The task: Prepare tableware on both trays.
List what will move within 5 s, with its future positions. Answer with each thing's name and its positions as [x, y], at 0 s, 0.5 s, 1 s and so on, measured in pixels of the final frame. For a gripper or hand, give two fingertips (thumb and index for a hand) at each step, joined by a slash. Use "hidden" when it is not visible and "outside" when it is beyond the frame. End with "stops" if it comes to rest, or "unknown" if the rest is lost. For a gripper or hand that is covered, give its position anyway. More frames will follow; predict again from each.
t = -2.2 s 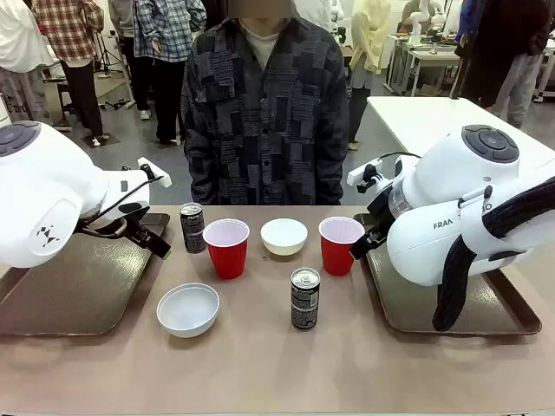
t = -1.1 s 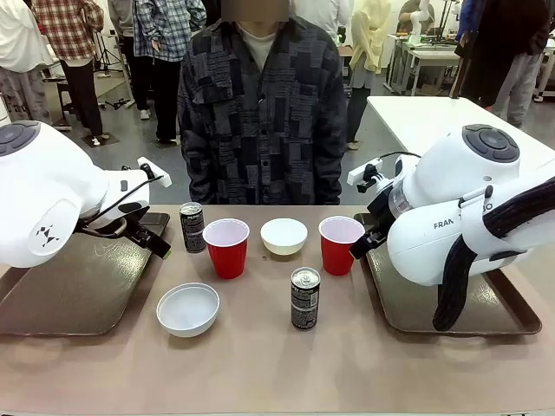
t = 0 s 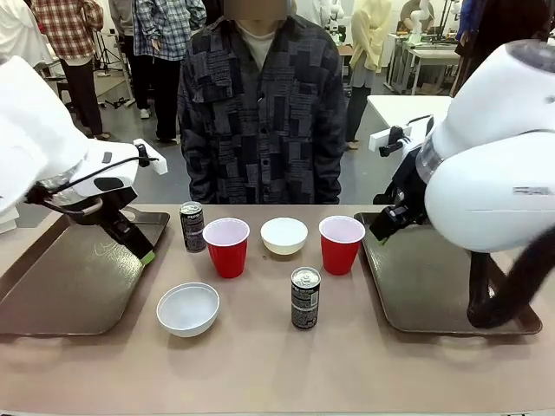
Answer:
robot's left gripper: [147, 261]/[119, 235] [131, 260]/[102, 233] [134, 247]/[108, 229] [83, 207]/[82, 223] [40, 201]/[35, 224] [46, 207]/[43, 235] [43, 221]/[42, 258] [56, 221]/[46, 254] stops
robot's right gripper: [417, 222]/[379, 241] [438, 244]/[392, 266] [424, 230]/[383, 240] [470, 196]/[457, 171] [515, 230]/[505, 201] [508, 236]/[507, 196] [509, 241]/[516, 191] [494, 246]/[486, 202] [493, 250]/[482, 208] stops

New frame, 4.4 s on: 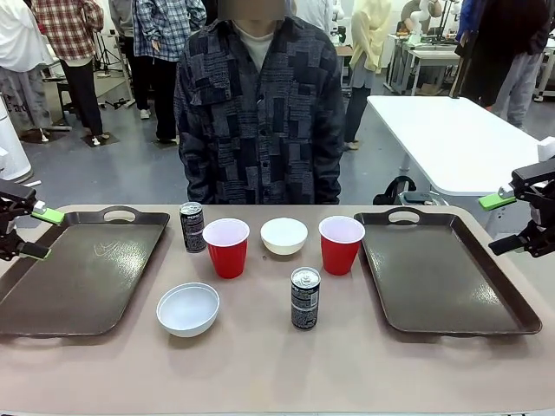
black soda can: [304, 298] [304, 298] [304, 298] [304, 298] [303, 285] [299, 221] [295, 157] [313, 120] [420, 193] [441, 222] [441, 226]
white plastic bowl: [188, 309] [188, 309] [188, 309] [188, 309] [188, 309] [188, 309] [188, 309] [186, 309] [176, 305] [180, 305] [178, 289]
hand on the right: outside outside [291, 187]/[305, 195] [283, 262]/[328, 282] [290, 269]/[317, 282] [286, 209]/[302, 216] [282, 148]/[286, 150] [301, 114]/[300, 113] [412, 189]/[429, 191] [428, 220]/[468, 217] outside
robot's left gripper: [60, 222]/[47, 254] [60, 222]/[47, 254] [62, 218]/[47, 249] [105, 191]/[69, 211] [157, 253]/[113, 253] [171, 284]/[130, 279] [172, 291]/[131, 284] [167, 307]/[154, 303] [154, 305]/[152, 304] [159, 303]/[157, 302] [160, 301]/[158, 301]

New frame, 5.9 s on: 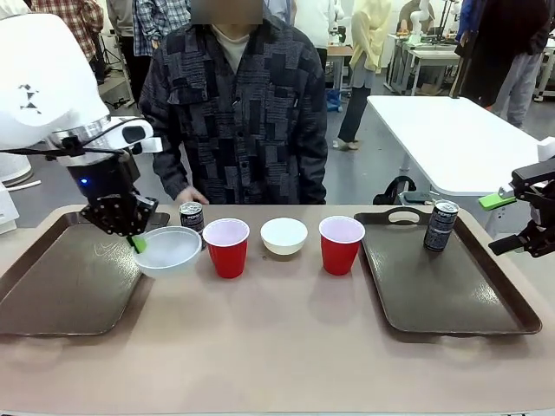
black soda can: [193, 228] [193, 228] [188, 225] [151, 214] [96, 224] [95, 227] [94, 230] stops
white plastic bowl: [167, 252] [105, 252] [82, 245] [80, 253] [80, 287] [84, 283] [88, 278] [91, 277] [90, 280] stops
hand on the left: [207, 203]/[182, 210] [202, 204]/[168, 220] [202, 222]/[182, 233] [167, 220]/[143, 223] [113, 231]/[85, 232] outside outside outside outside outside outside
robot's left gripper: [145, 249]/[143, 249] [82, 251]/[80, 251] [53, 242]/[50, 242] [52, 246]/[50, 247] [46, 305]/[44, 305] [38, 298]/[36, 298] [51, 276]/[49, 276] [70, 277]/[61, 279] [76, 275]/[57, 278] [83, 271]/[40, 277] [78, 271]/[28, 274]

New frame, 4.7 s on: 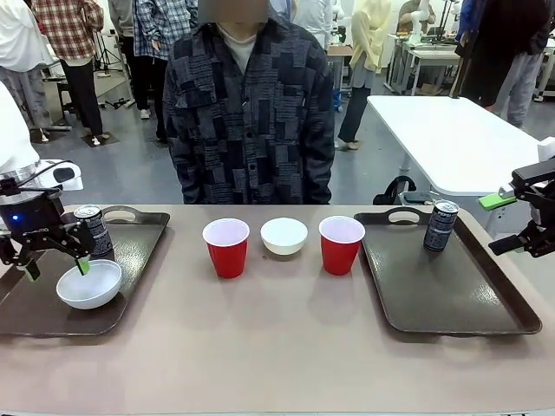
red plastic cup: [341, 245] [341, 245] [341, 245] [341, 245] [342, 247] [316, 206] [263, 105] [250, 79] [289, 153] [355, 214] [408, 237]
hand on the right: outside outside [307, 186]/[308, 192] [325, 222]/[366, 240] [319, 238]/[360, 261] [292, 203]/[323, 227] [237, 112]/[253, 133] [227, 88]/[233, 96] [278, 154]/[288, 160] [339, 207]/[368, 215] [377, 227]/[424, 236]
robot's left gripper: [84, 271]/[35, 276] [76, 270]/[25, 272] [93, 234]/[66, 250] [54, 200]/[67, 229] [35, 191]/[50, 223] [28, 191]/[33, 225] [26, 198]/[25, 234] stops
robot's right gripper: [494, 250]/[482, 208] [494, 250]/[482, 208] [495, 250]/[483, 208] [519, 248]/[473, 218] [450, 216]/[399, 193] [402, 208]/[350, 193] [400, 206]/[349, 192] [391, 205]/[342, 193] [365, 206]/[321, 202] [414, 235]/[350, 236] [408, 242]/[350, 240]

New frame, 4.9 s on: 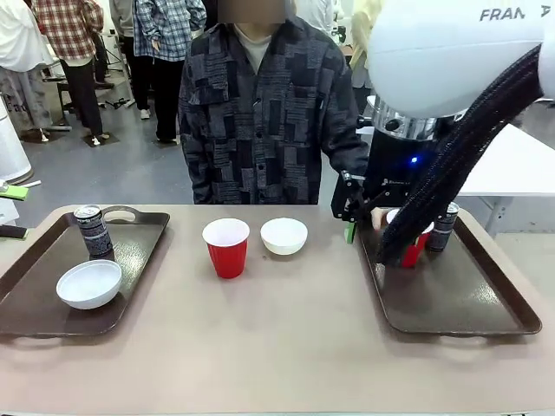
white plastic bowl: [284, 236] [284, 236] [284, 236] [284, 236] [284, 236] [284, 236] [284, 236] [282, 228] [302, 217] [319, 244] [340, 246]
red plastic cup: [226, 248] [226, 248] [226, 248] [226, 248] [226, 248] [226, 248] [226, 248] [229, 248] [227, 210] [226, 96] [213, 105]
hand on the left: outside outside outside outside outside outside [216, 206]/[200, 222] [237, 232]/[212, 249] [242, 205]/[216, 220] [251, 113]/[238, 118] [237, 116]/[223, 122]
robot's right gripper: [412, 241]/[352, 239] [386, 222]/[335, 216] [360, 221]/[317, 215] [356, 219]/[314, 216] [330, 213]/[293, 217] [310, 232]/[296, 233] [306, 240]/[305, 240] [305, 228]/[304, 228] [334, 210]/[333, 210] [351, 242]/[350, 242] [360, 241]/[359, 241]

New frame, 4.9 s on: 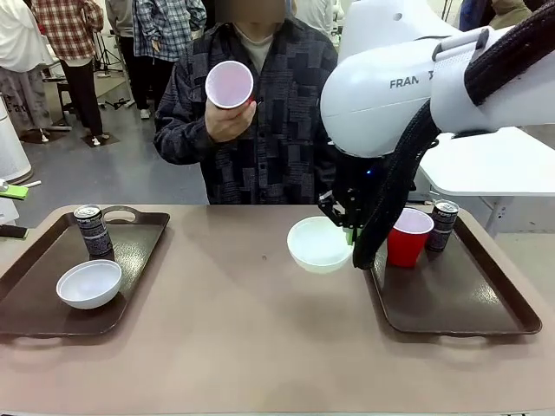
white plastic bowl: [321, 244] [415, 253] [445, 266] [427, 276] [422, 290] stops
red plastic cup: [230, 88] [145, 176] [128, 215] [127, 220] stops
hand on the left: [254, 102]/[245, 107] [167, 172]/[135, 186] [153, 210]/[113, 217] [160, 207]/[138, 209] outside outside outside outside outside outside outside
robot's right gripper: [353, 241]/[352, 241] [448, 246]/[447, 246] [487, 255]/[485, 255] [452, 270]/[451, 270] [463, 276]/[430, 279] [462, 270]/[428, 274] [461, 242]/[410, 243] [459, 245]/[408, 246] [458, 245]/[407, 246] [442, 243]/[400, 227] [448, 256]/[431, 215]

